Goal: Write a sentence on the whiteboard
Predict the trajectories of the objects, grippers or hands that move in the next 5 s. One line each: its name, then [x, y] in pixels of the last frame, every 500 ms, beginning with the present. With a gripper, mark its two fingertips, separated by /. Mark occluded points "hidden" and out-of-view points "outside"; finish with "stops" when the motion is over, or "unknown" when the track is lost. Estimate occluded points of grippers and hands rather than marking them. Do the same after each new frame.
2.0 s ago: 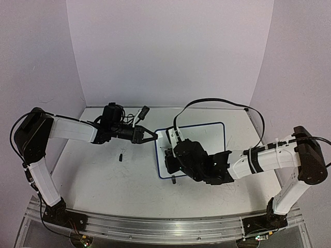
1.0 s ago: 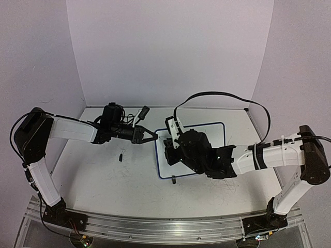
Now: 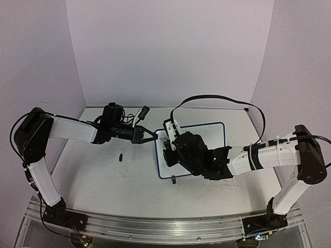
whiteboard marker: [167, 145] [167, 147] [167, 151] [168, 153] [173, 142] [171, 144] [169, 146] [167, 151] [167, 154] [172, 152] [178, 148]
robot's right gripper: [166, 143]/[167, 142] [166, 145]/[168, 145] [165, 150]/[167, 149] [165, 155]/[166, 154] [171, 142]/[172, 141] [169, 143]/[171, 143] [168, 144]/[170, 143] [167, 149]/[168, 148] [165, 152]/[167, 151] [169, 153]/[171, 153] [177, 145]/[179, 144]

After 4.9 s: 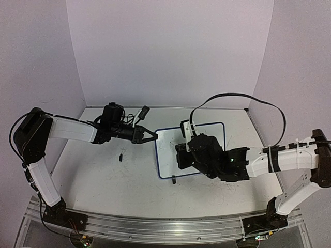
whiteboard marker: [178, 148] [173, 148] [172, 145] [172, 146] [173, 146] [173, 148] [173, 149] [172, 154] [175, 148] stops
robot's right gripper: [177, 147]/[178, 147] [171, 147]/[173, 146] [170, 144]/[171, 143] [171, 144]/[173, 143] [171, 145]/[173, 144] [172, 146]/[173, 146] [172, 147]/[174, 147] [171, 153]/[173, 153] [174, 147]/[176, 147] stops

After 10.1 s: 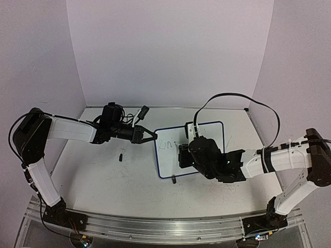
whiteboard marker: [181, 148] [180, 151] [181, 153] [182, 148] [182, 141] [182, 142] [182, 148] [185, 152] [186, 144] [185, 146] [185, 147]
robot's right gripper: [181, 147]/[182, 146] [179, 148]/[181, 148] [180, 153]/[181, 152] [181, 146]/[183, 146] [182, 140]/[184, 139] [182, 139]/[183, 139] [181, 147]/[183, 147] [184, 150]/[185, 150] [184, 145]/[186, 144] stops

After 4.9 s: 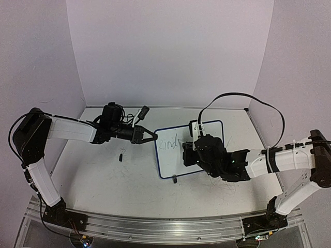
robot's right gripper: [184, 145]/[185, 144] [184, 148]/[186, 148] [184, 150]/[186, 150] [184, 149]/[186, 149] [185, 145]/[187, 144] [186, 147]/[187, 147] [186, 150]/[187, 150] [188, 146]/[189, 146] [188, 146]/[189, 146] [190, 146]/[191, 146] [191, 144]/[192, 144]

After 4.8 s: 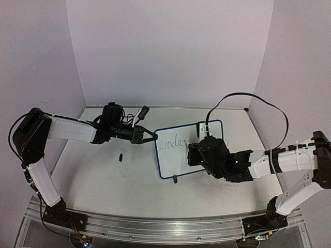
whiteboard marker: [190, 147] [190, 145] [189, 145] [189, 148] [190, 149] [193, 149] [197, 145] [196, 144] [195, 143] [194, 144] [194, 145]

